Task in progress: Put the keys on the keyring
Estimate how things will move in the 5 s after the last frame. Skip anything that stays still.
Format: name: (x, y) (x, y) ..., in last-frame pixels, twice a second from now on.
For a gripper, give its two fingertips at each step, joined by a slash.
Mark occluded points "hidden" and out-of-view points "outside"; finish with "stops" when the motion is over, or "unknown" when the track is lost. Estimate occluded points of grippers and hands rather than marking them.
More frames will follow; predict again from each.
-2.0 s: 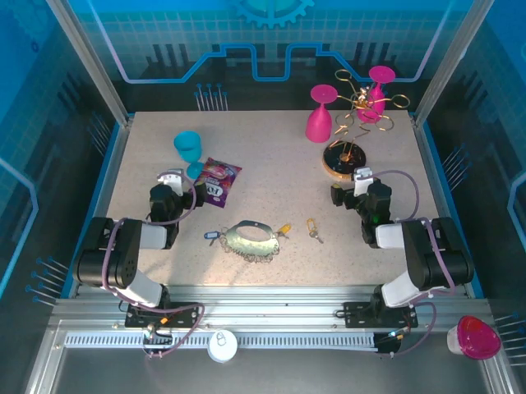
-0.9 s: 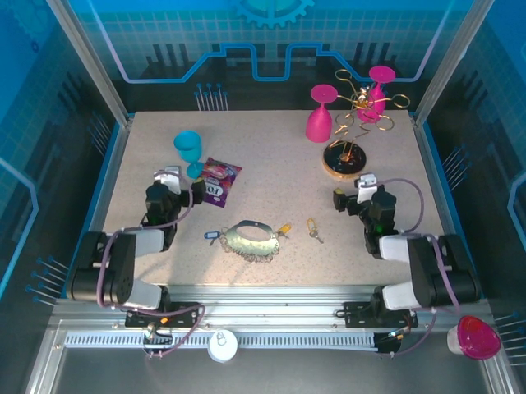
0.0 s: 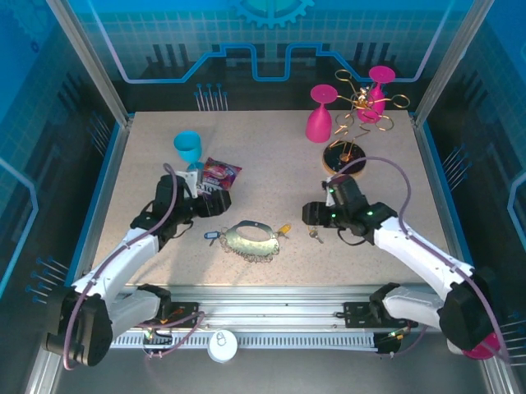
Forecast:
large metal keyring holder: (250, 240) (250, 240) (250, 240) (250, 240) (250, 240) (250, 240) (250, 236) (254, 232) (262, 240) (244, 238) (245, 237)
key with blue tag: (213, 237) (213, 237) (213, 237) (213, 237) (213, 237) (213, 237) (214, 237) (226, 237) (257, 237) (238, 240) (250, 246)
key with solid yellow tag: (284, 231) hidden hidden hidden hidden hidden hidden hidden (261, 227) (251, 227) (249, 227)
robot's left gripper: (204, 199)/(228, 196) (202, 217)/(222, 204) (201, 216)/(220, 202) (201, 217)/(220, 202) (200, 217)/(219, 201) (200, 216)/(218, 201) (199, 214)/(218, 200) (204, 194)/(225, 198) (222, 196)/(234, 213) (235, 207)/(238, 223) (240, 218)/(241, 228)
robot's right gripper: (306, 213)/(324, 214) (272, 237)/(284, 233) (273, 247)/(281, 243) (276, 248)/(281, 246) (277, 247)/(281, 245) (278, 247)/(281, 246) (280, 242)/(280, 242) (267, 222)/(267, 222) (258, 221)/(259, 220) (248, 222)/(248, 222) (247, 222)/(247, 221)

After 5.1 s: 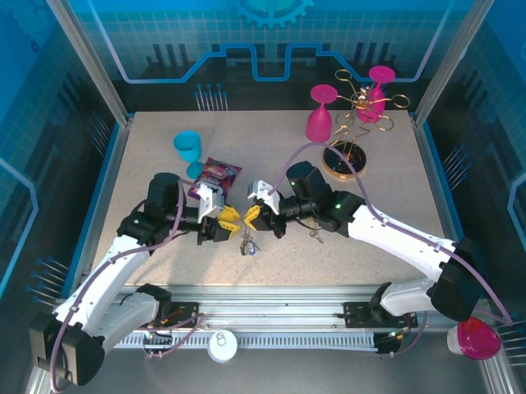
robot's left gripper: (240, 219)/(241, 229) (240, 220)/(241, 230) (242, 224)/(242, 230) (242, 227)/(242, 227) (242, 228)/(242, 228) (242, 230)/(242, 230) (243, 226)/(243, 232) (243, 230)/(243, 230) (246, 225)/(246, 225) stops
robot's right gripper: (246, 221)/(246, 220) (245, 221)/(245, 220) (243, 223)/(243, 223) (243, 225)/(243, 225) (246, 231)/(246, 227) (248, 229)/(248, 229) (246, 230)/(246, 229) (248, 229)/(249, 218) (254, 225)/(255, 218) (250, 225)/(250, 221) (248, 224)/(248, 224)

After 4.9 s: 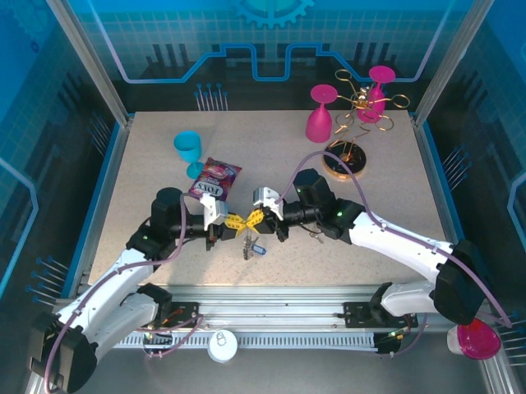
robot's right gripper: (248, 224)/(248, 224) (247, 225)/(247, 225) (246, 230)/(246, 230) (254, 229)/(254, 222) (248, 227)/(248, 223) (248, 226)/(249, 226) (250, 228)/(251, 223) (250, 227)/(250, 226) (249, 228)/(249, 228) (249, 228)/(249, 228) (272, 217)/(277, 208)

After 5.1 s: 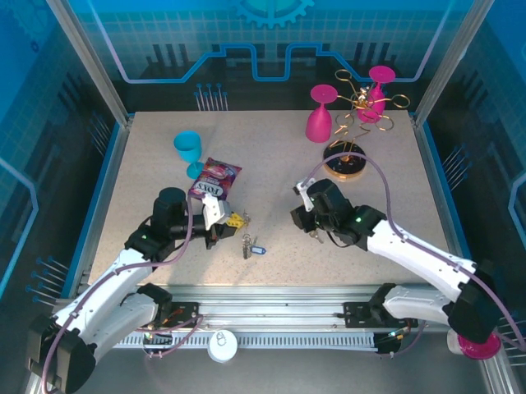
robot's right gripper: (295, 212)/(303, 208) (313, 225)/(322, 225) (312, 227)/(320, 228) (312, 228)/(322, 229) (313, 228)/(316, 228) (305, 224)/(311, 224) (309, 227)/(320, 228) (312, 225)/(313, 225) (304, 221)/(312, 220) stops

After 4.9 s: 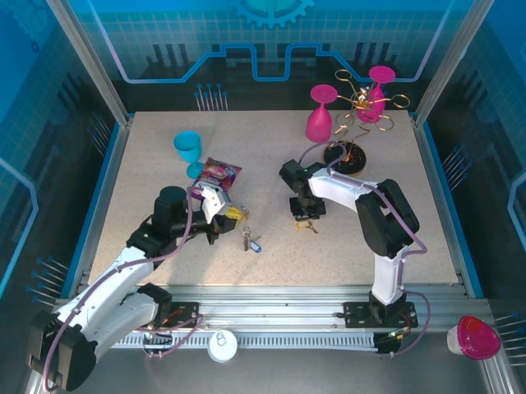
key with yellow-framed tag: (307, 227) (307, 227) (304, 224) (284, 218) (265, 218) (260, 219) (255, 220) (251, 221) stops
robot's right gripper: (304, 219)/(310, 218) (307, 220)/(309, 220) (307, 215)/(307, 215) (283, 211)/(284, 211) (263, 217)/(263, 217) (254, 220)/(254, 220) (251, 221)/(251, 221) (250, 219)/(250, 219) stops

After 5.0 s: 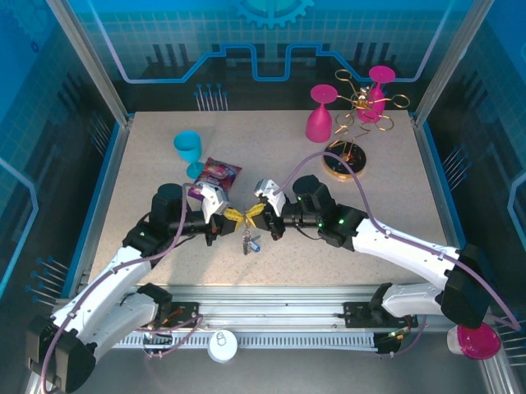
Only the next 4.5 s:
robot's right gripper: (249, 215)/(249, 215) (252, 213)/(252, 212) (247, 210)/(248, 210) (252, 208)/(260, 203) (257, 214)/(259, 204) (254, 218)/(255, 212) (252, 215)/(252, 214) (250, 217)/(250, 216) (249, 220)/(249, 219) (258, 227)/(261, 213)

